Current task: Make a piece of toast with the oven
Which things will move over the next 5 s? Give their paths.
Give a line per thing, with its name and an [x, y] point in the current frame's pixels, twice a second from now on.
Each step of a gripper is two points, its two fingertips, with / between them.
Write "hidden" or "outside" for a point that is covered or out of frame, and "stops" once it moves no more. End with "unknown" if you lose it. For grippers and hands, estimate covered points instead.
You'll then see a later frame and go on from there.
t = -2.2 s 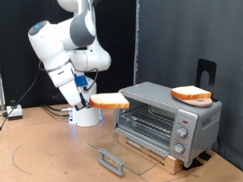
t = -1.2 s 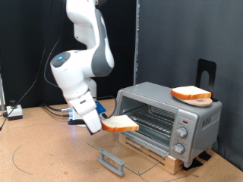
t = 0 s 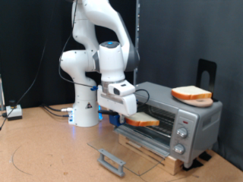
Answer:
bread slice: [141, 119] [140, 119] [139, 119] [140, 118] [144, 116] [150, 115] [152, 116] stops
black spatula with blue grip block: [121, 118] [116, 117] [110, 117] [109, 116] [115, 116] [123, 115] [121, 119] [107, 128] [99, 119] [99, 107] [109, 91]
gripper: [120, 121]/[114, 119] [112, 121]/[106, 118] [105, 121]/[99, 118] [105, 120]/[99, 116] [113, 119]/[107, 116] [123, 118]/[117, 114] [120, 123]/[114, 119] [104, 131]/[99, 126] [97, 121]/[93, 117] [98, 114]/[94, 111] [110, 93]/[103, 92]

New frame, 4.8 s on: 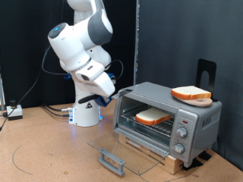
black spatula with blue grip block: [106, 99] [113, 80] [121, 76] [135, 76] [145, 77] [148, 80] [148, 85] stops
gripper: [106, 101]/[100, 99] [114, 83]/[108, 82] [123, 79]/[116, 78] [139, 76]/[131, 76] [152, 76]/[144, 75] [153, 81]/[145, 81] [156, 83]/[144, 82] [161, 71]/[144, 73] [159, 66]/[143, 68] [141, 70]/[127, 72] [123, 71]/[110, 73]

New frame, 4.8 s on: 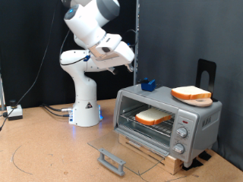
gripper: [130, 71]/[117, 73] [122, 71]/[111, 73] [118, 71]/[115, 67] [107, 73]/[110, 59] [99, 77]/[104, 59] [84, 89]/[92, 69] [67, 101]/[77, 81] [64, 112]/[74, 92] [56, 129]/[69, 110] [60, 139]/[71, 118] [64, 140]/[73, 120]

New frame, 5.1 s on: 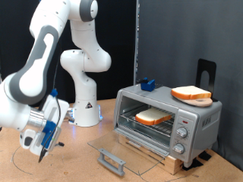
glass oven door with gray handle: [127, 152] [127, 152] [127, 152] [127, 152] [127, 149] [129, 144] [133, 136] [137, 129] [142, 122] [145, 120] [145, 120]
gripper: [63, 143]/[73, 123] [64, 157]/[73, 137] [76, 157]/[84, 138] [87, 151]/[93, 132] [89, 143]/[95, 124] [91, 128]/[94, 109] [102, 122]/[104, 102] [110, 115]/[112, 95] [118, 103]/[118, 84] [122, 99]/[122, 80] [111, 107]/[115, 88]

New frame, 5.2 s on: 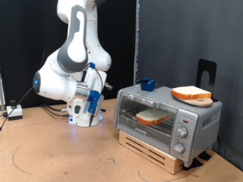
gripper: [104, 110]/[110, 91] [101, 112]/[106, 92] [103, 123]/[111, 103] [111, 123]/[115, 102] [114, 129]/[118, 106] [119, 133]/[120, 110] [125, 140]/[125, 116] [137, 155]/[137, 130] [141, 164]/[143, 138] [154, 158]/[155, 135] [167, 162]/[169, 140]

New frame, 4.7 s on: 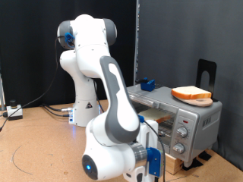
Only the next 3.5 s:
gripper: [161, 159]/[163, 137] [169, 162]/[171, 140] [174, 162]/[175, 140] [176, 157]/[176, 143] [176, 151]/[176, 148] [177, 150]/[176, 148] [177, 150]/[176, 148] [176, 150]/[173, 138]

